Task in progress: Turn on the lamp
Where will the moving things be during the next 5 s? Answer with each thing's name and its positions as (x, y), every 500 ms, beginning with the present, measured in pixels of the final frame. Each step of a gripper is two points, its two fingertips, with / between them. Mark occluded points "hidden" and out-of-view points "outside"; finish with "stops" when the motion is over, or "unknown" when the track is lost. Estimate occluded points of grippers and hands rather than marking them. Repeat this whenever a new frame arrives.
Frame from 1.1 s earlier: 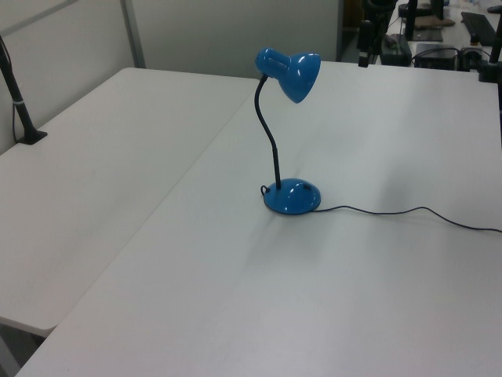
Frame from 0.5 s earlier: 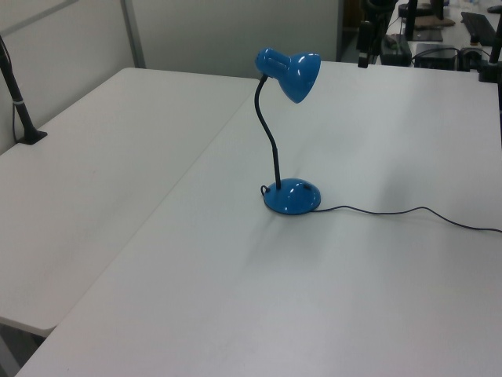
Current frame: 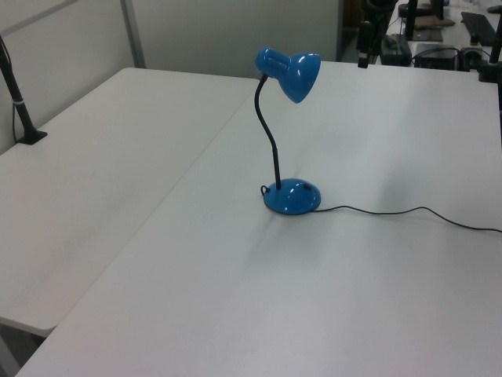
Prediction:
gripper: (374, 56)/(363, 68) (373, 66)/(375, 79) (363, 101)/(364, 105) (332, 153)/(332, 153) (311, 172)/(311, 172) (305, 183)/(305, 183) (305, 185)/(305, 185) (305, 185)/(305, 186) (304, 186)/(304, 186) (355, 163)/(355, 167) (378, 99)/(374, 117)

